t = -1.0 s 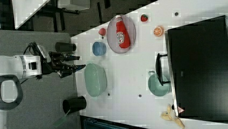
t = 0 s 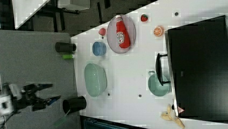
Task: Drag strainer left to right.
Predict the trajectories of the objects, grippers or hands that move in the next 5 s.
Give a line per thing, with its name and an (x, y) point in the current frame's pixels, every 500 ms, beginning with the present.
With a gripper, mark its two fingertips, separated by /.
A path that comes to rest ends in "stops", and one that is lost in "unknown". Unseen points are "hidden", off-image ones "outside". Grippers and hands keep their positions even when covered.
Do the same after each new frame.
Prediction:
green oval strainer: (95, 79) (95, 79) (96, 80) (96, 82) (97, 83) (98, 82) (104, 80) (111, 78) (118, 76) (125, 75) (133, 75)
black robot gripper: (53, 85)/(61, 97) (68, 84)/(72, 96) (82, 83)/(84, 96) (92, 82)/(94, 96) (99, 81)/(101, 94) (99, 77)/(102, 91) (106, 74)/(109, 89) (114, 71)/(117, 86) (123, 69)/(125, 85) (131, 67)/(134, 84) (139, 65)/(142, 83)

